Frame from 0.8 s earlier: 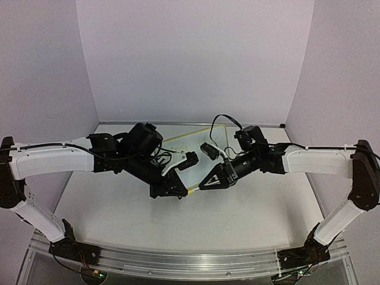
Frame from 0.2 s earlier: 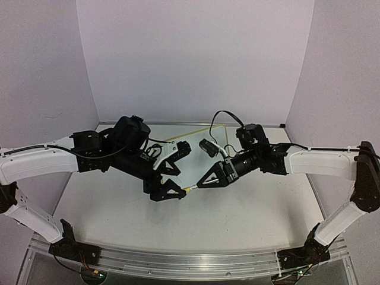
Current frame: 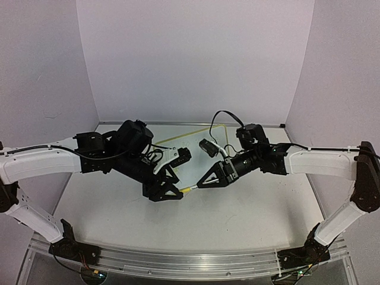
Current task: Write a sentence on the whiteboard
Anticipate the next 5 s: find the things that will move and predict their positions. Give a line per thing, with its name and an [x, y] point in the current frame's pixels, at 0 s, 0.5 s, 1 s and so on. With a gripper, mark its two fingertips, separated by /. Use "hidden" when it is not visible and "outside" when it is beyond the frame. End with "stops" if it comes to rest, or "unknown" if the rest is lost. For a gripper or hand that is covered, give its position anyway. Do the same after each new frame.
white marker with yellow cap: [199, 185] [199, 186] [197, 189] [193, 194] [189, 190] [151, 186] [132, 177] [138, 177] [128, 175] stops
left gripper: [183, 196]/[179, 180] [183, 197]/[183, 189] [181, 201]/[183, 198] [176, 208]/[178, 204] [173, 207]/[175, 202] [144, 205]/[144, 200] [130, 195]/[130, 189] [140, 185]/[140, 178] [138, 175]/[137, 163] [109, 154]/[106, 140] [93, 163]/[87, 148]
right gripper: [198, 187]/[197, 184] [198, 188]/[198, 185] [196, 191]/[195, 188] [191, 196]/[190, 193] [193, 190]/[191, 187] [216, 160]/[215, 157] [241, 152]/[240, 149] [246, 156]/[245, 153] [251, 157]/[250, 154] [272, 159]/[269, 150] [283, 166]/[284, 153]

